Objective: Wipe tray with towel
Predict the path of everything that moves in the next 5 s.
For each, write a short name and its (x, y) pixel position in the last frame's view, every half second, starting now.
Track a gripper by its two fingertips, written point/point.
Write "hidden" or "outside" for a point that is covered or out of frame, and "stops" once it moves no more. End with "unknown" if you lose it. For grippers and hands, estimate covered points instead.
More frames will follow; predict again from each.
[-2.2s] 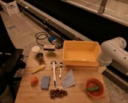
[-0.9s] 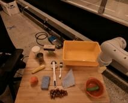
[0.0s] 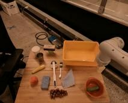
robot's right gripper: (98, 73)/(95, 61) (96, 73)/(90, 61) (86, 75)/(76, 65) (84, 75)/(74, 65) (75, 77)/(66, 69) (74, 78)/(64, 70) (75, 79)/(65, 72) (74, 81)/(65, 74) (73, 82)/(64, 75) (72, 83)/(63, 76) (70, 81)/(66, 78)

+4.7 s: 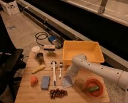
grey-blue towel: (69, 80) (67, 82) (71, 79) (79, 70) (85, 60) (85, 58) (85, 55) (83, 55) (80, 54) (77, 54) (78, 56)
robot's right gripper: (71, 82)/(64, 76) (69, 80)/(67, 78) (73, 76)/(72, 75) (83, 69)/(82, 68) (88, 57)/(87, 57) (88, 57)/(88, 56) (89, 55)/(88, 54) (81, 55)/(81, 54) (79, 54)/(79, 54) (79, 54)/(79, 54) (80, 56)/(80, 56)

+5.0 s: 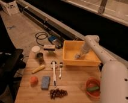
grey-blue towel: (78, 56) (80, 56) (78, 55) (77, 56) (81, 57) (85, 56) (81, 56) (80, 57) (84, 57) (84, 55) (81, 55)
robot's right gripper: (80, 56)/(80, 56) (83, 56)/(83, 56) (81, 54)/(81, 54) (80, 56)/(79, 55) (83, 58)/(83, 57) (87, 57)/(87, 56) (84, 55)/(84, 55) (83, 58)/(83, 58) (87, 59)/(87, 59) (88, 55)/(88, 55) (83, 55)/(83, 55)

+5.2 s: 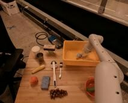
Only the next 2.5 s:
grey-blue towel: (80, 56) (82, 57) (84, 57) (83, 56) (80, 58) (83, 59)
robot's right gripper: (82, 56)/(82, 56) (84, 59)/(83, 58) (89, 58)/(88, 57) (85, 56)/(85, 55) (82, 59)/(81, 59) (87, 59)/(86, 59)

